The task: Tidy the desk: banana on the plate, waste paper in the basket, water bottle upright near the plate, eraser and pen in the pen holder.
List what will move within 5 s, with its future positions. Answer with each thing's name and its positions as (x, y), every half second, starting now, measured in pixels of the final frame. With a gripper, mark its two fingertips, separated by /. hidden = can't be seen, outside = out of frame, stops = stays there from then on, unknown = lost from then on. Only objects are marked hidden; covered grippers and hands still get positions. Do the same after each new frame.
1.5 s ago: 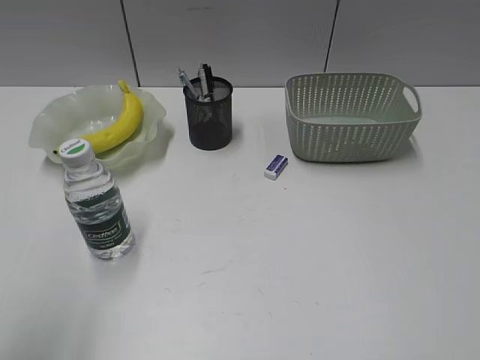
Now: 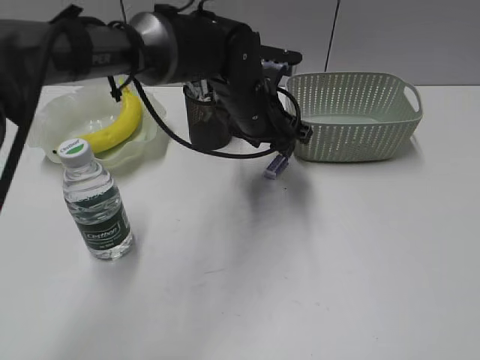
blue and white eraser: (276, 166) (276, 166) hidden hidden (249, 131) hidden hidden hidden hidden hidden hidden
robot's left gripper: (262, 140)/(289, 148) (264, 159)/(289, 167) (270, 167)/(279, 171) (255, 169)/(264, 173) (228, 86)/(238, 91) (198, 51)/(208, 53) (209, 76)/(218, 78) (204, 71)/(214, 74) (199, 71)/(215, 76) outside/(171, 4) outside

